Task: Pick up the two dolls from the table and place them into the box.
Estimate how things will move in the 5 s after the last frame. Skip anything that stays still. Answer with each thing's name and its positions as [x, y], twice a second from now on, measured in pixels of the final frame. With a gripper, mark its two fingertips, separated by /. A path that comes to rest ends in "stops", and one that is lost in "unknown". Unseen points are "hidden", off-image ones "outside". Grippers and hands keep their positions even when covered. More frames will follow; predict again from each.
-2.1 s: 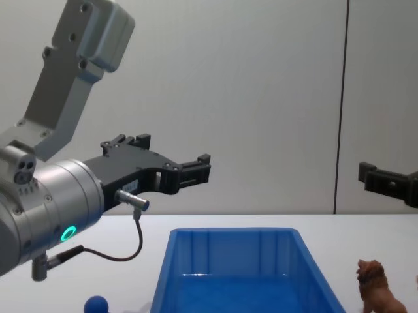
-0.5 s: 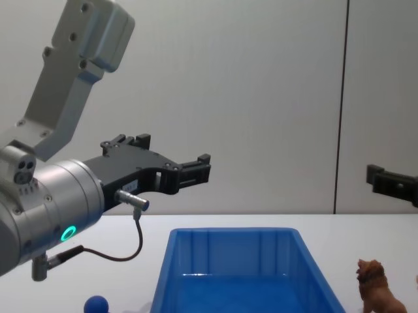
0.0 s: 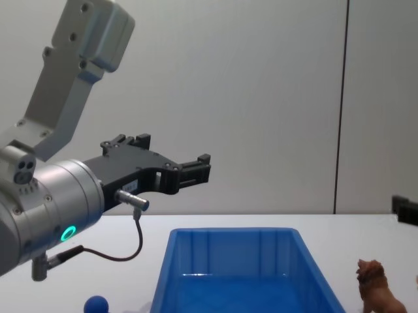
pink toy pig: [417, 283] [417, 283] [417, 283] [417, 283] [411, 250] [405, 209] [319, 246] [232, 284] [198, 300] stops
right gripper: [396, 204]/[417, 192] [406, 252]/[417, 239] [408, 291]/[417, 278] [416, 308]/[417, 296] [406, 269]/[417, 260] [393, 217]/[417, 209] [334, 224]/[366, 214] [276, 230]/[314, 219] [273, 232]/[320, 220] [307, 230]/[362, 217] [349, 250]/[409, 237]

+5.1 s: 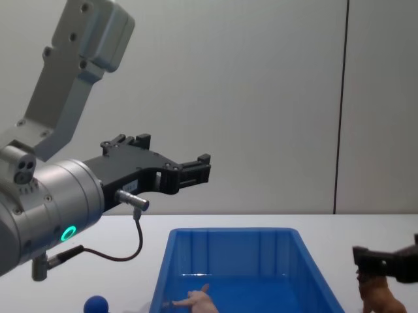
brown toy lion: [379, 292] [379, 292] [381, 288] [382, 284] [354, 238] [287, 225] [248, 282] [240, 289] stops
left gripper: [145, 140]/[205, 161] [145, 140]/[205, 161] [145, 140]/[205, 161] [145, 140]/[205, 161] [145, 140]/[205, 161] [145, 140]/[205, 161] [145, 140]/[205, 161] [145, 140]/[205, 161] [142, 142]/[202, 163] [119, 161]/[179, 180] [91, 199]/[151, 217]
right gripper: [357, 256]/[417, 242] [362, 295]/[417, 282] [369, 304]/[413, 293] [376, 304]/[406, 296] [348, 251]/[377, 244] [284, 213]/[314, 206] [257, 212]/[302, 202] [286, 208]/[344, 198] [325, 206]/[388, 196] [343, 206]/[407, 197] [348, 206]/[413, 198]

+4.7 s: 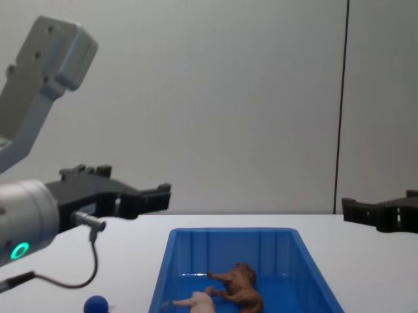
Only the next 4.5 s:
rounded blue toy: [96, 308] [96, 308] [96, 308] [95, 307] [94, 306] [101, 292] [132, 242] [165, 223] [199, 250] [234, 277]
left gripper: [105, 172]/[165, 191] [81, 216]/[141, 234] [69, 256]/[129, 273] [73, 277]/[122, 291] [80, 288]/[114, 297] [93, 279]/[116, 285] [125, 226]/[147, 231] [156, 190]/[182, 199] [186, 180]/[225, 198] [216, 170]/[268, 198]

